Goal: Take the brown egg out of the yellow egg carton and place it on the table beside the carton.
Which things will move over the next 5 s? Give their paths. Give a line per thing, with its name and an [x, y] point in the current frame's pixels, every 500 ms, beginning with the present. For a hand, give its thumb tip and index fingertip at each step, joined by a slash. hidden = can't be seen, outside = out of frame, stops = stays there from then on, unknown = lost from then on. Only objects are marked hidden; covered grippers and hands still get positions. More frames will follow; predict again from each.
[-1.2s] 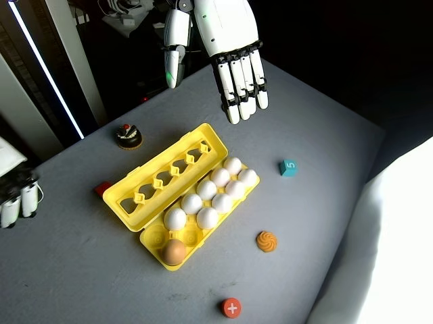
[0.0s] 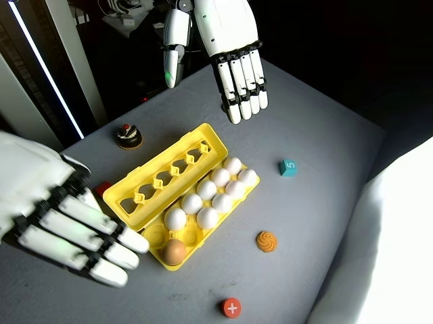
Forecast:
left robot hand: [87, 173]/[107, 223] [126, 211]/[152, 247] [157, 244]/[189, 260] [161, 249]/[191, 258] [162, 250]/[189, 259] [164, 251]/[190, 260] [154, 267]/[180, 279] [143, 284]/[170, 298] [137, 295]/[164, 311] [145, 284]/[173, 296] [136, 266]/[163, 289]

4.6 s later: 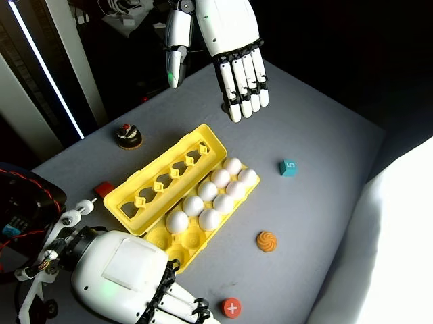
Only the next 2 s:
left robot hand: [146, 282]/[175, 293] [133, 262]/[160, 288] [120, 242]/[146, 283] [68, 205]/[81, 252] [54, 181]/[31, 236]

